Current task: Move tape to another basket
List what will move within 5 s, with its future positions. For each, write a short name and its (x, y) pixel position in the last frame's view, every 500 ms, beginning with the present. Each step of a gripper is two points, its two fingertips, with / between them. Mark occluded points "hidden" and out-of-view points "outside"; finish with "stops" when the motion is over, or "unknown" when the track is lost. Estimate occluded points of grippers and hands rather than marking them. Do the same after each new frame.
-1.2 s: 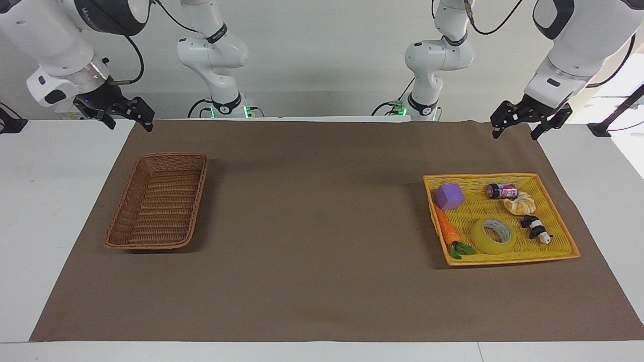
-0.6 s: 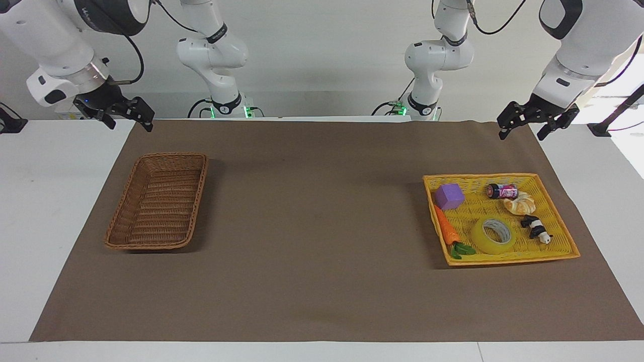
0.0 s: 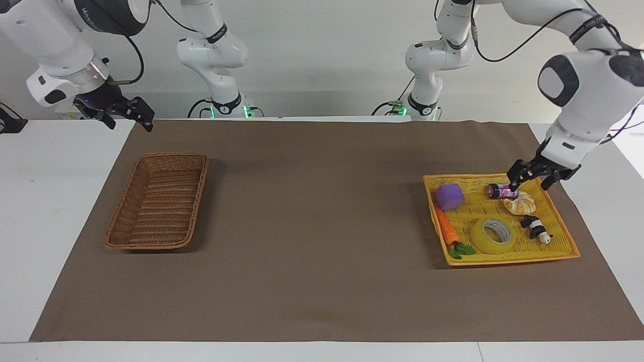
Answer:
yellow tape roll: (493, 235) (493, 235) (493, 235) (493, 235) (470, 228) (389, 204) (338, 187) stops
robot's left gripper: (514, 191)/(544, 189) (517, 226)/(535, 224) (502, 236)/(519, 234) (498, 236)/(505, 235) (496, 238)/(503, 238) (386, 206)/(393, 205) (346, 194)/(353, 194) stops
robot's right gripper: (114, 126)/(149, 129) (114, 126)/(149, 129) (114, 126)/(149, 129) (114, 126)/(149, 129) (114, 126)/(149, 129) (115, 124)/(149, 127) (122, 123)/(156, 120) (217, 171)/(236, 156) (287, 195)/(299, 186) (318, 193)/(331, 185) (320, 194)/(331, 186)

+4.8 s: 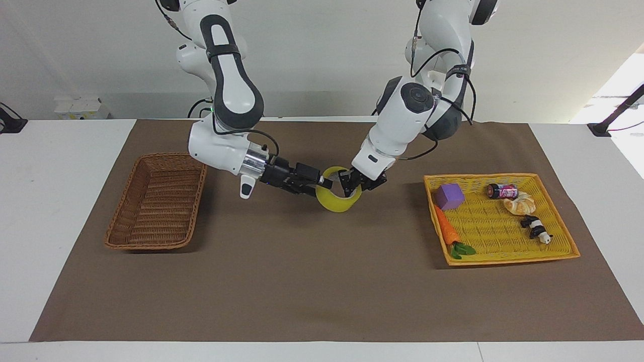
yellow tape roll: (338, 188) (338, 188) (336, 192) (283, 195) (168, 189) (159, 189) (174, 195) (171, 197) stops
robot's left gripper: (347, 196)/(354, 196) (347, 196)/(354, 196) (346, 190)/(358, 190) (420, 167)/(449, 166) (514, 164)/(543, 162) (524, 162)/(552, 159) (516, 140)/(551, 136) (513, 130)/(549, 126) stops
robot's right gripper: (318, 193)/(331, 186) (323, 194)/(331, 188) (322, 192)/(330, 186) (282, 198)/(290, 193) (159, 187)/(165, 180) (148, 186)/(153, 179) (162, 192)/(168, 186) (157, 197)/(166, 188) (125, 200)/(151, 187) (104, 163)/(139, 157) (102, 137)/(138, 135)

